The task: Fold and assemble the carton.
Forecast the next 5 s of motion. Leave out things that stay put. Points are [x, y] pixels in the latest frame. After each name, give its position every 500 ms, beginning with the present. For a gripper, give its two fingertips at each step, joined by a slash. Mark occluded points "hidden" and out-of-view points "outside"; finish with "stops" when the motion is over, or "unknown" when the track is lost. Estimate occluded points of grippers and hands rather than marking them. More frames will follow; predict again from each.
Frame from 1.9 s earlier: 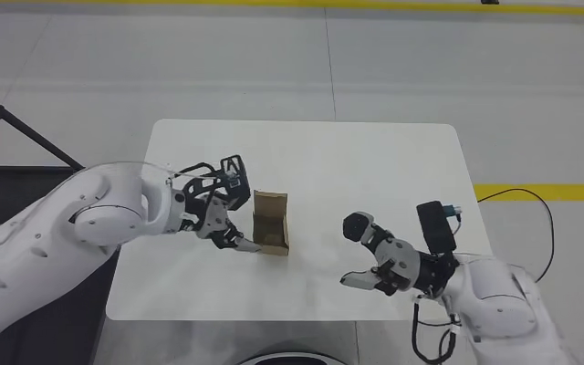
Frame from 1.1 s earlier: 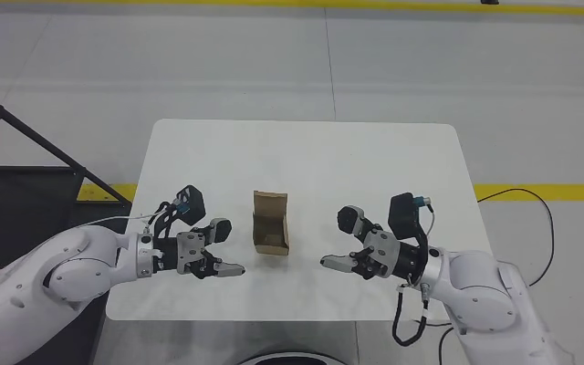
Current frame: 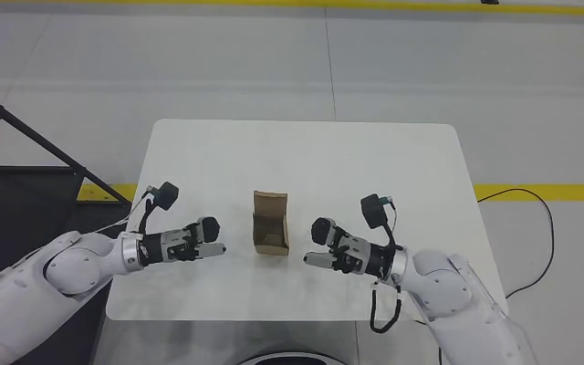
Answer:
robot's left gripper: [217, 225]/[223, 252] [225, 229]/[232, 251] [236, 225]/[239, 235] [237, 205]/[243, 206] [251, 192]/[260, 189] [260, 194]/[268, 191] [261, 196]/[268, 193] [262, 199]/[267, 195] [263, 201]/[268, 197] [264, 203]/[269, 199] [255, 196]/[258, 190]
robot's right gripper: [306, 261]/[314, 226] [304, 254]/[314, 224] [291, 240]/[297, 223] [285, 266]/[293, 244] [283, 277]/[292, 257] [279, 275]/[289, 257] [278, 271]/[287, 255] [276, 270]/[286, 254] [275, 268]/[286, 252] [274, 269]/[284, 252] [276, 275]/[287, 254]

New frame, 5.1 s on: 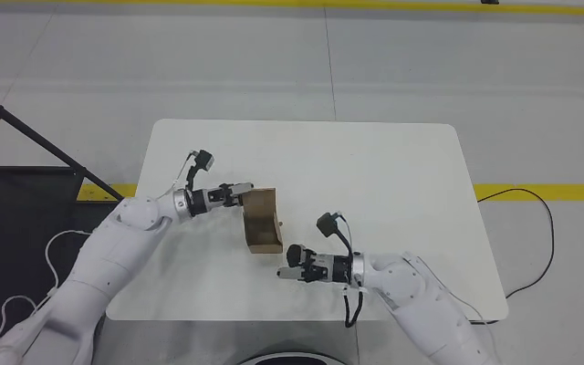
robot's left gripper: [248, 192]/[250, 185] [240, 201]/[238, 192] [239, 209]/[235, 209] [243, 208]/[241, 210] [245, 206]/[244, 207] [250, 207]/[249, 207] stops
robot's right gripper: [279, 274]/[289, 253] [281, 260]/[293, 245] [278, 260]/[290, 245] [276, 261]/[288, 246] [277, 261]/[289, 245] [275, 262]/[287, 246] [274, 262]/[286, 246] [273, 262]/[286, 246] [273, 262]/[285, 246] [272, 265]/[285, 248] [275, 268]/[288, 250]

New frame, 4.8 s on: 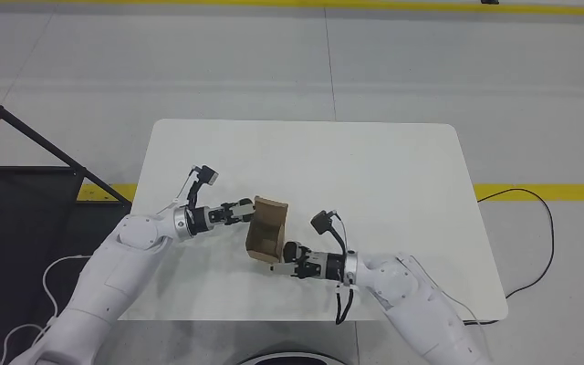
robot's left gripper: [253, 207]/[252, 207] [251, 208]/[249, 208] [254, 209]/[252, 210] [255, 209]/[253, 211] [255, 210]/[252, 212] [251, 201]/[251, 200] [260, 199]/[262, 197] [260, 202]/[261, 200] stops
robot's right gripper: [273, 269]/[286, 250] [273, 277]/[286, 256] [269, 290]/[282, 268] [268, 284]/[282, 263] [267, 280]/[282, 260] [268, 278]/[282, 259] stops

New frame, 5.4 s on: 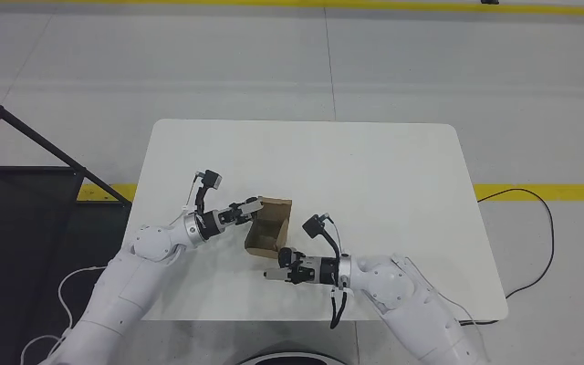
robot's left gripper: [261, 205]/[260, 204] [255, 202]/[253, 200] [256, 207]/[254, 204] [257, 208]/[254, 206] [232, 195]/[222, 194] [233, 217]/[221, 220] [247, 222]/[239, 226] [251, 226]/[245, 231] [253, 225]/[252, 233] [261, 226]/[263, 235] [262, 227]/[264, 236]
robot's right gripper: [265, 275]/[281, 257] [268, 276]/[283, 258] [266, 275]/[281, 257] [266, 272]/[281, 256] [271, 264]/[287, 246] [269, 258]/[285, 241] [250, 255]/[268, 238] [242, 255]/[262, 239] stops

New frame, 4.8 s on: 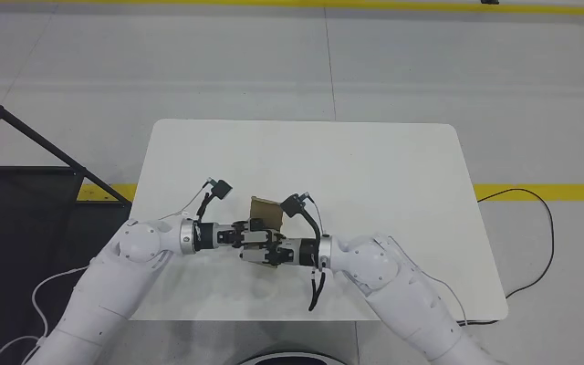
brown cardboard carton: [265, 234] [264, 235] [263, 235] [263, 235] [263, 235] [263, 235] [264, 236] [267, 241] [267, 246] stops
robot's left gripper: [263, 227]/[265, 237] [262, 227]/[261, 234] [241, 202]/[233, 202] [244, 197]/[245, 198] [255, 201]/[255, 201] [259, 204]/[255, 205] [260, 211]/[257, 216] [264, 216]/[261, 223] [266, 220]/[263, 228] [269, 224]/[265, 234] [269, 225]/[264, 234]
robot's right gripper: [242, 256]/[262, 239] [246, 263]/[265, 245] [246, 265]/[265, 246] [254, 281]/[277, 252] [261, 285]/[306, 258] [250, 271]/[299, 248] [244, 271]/[293, 248] [241, 269]/[290, 245] stops

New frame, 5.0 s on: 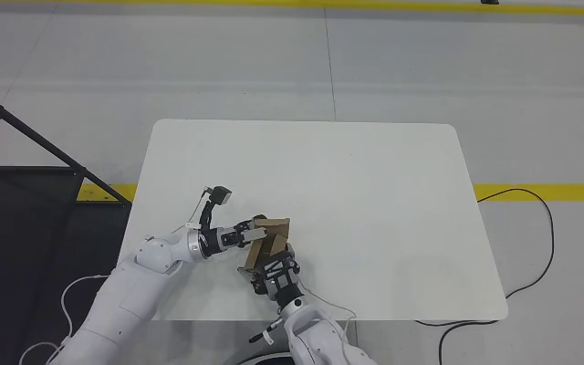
robot's left gripper: [269, 225]/[264, 234] [262, 216]/[256, 223] [252, 208]/[245, 213] [241, 210]/[227, 220] [250, 231]/[234, 238] [250, 238]/[231, 243] [257, 241]/[246, 244] [261, 241]/[255, 243] [263, 241]/[258, 243] [264, 242]/[261, 243] [260, 237]/[252, 239]
robot's right gripper: [239, 268]/[288, 245] [236, 273]/[285, 248] [242, 274]/[288, 247] [265, 290]/[290, 251] [275, 277]/[284, 254] [259, 259]/[270, 248] [249, 258]/[266, 249] stops

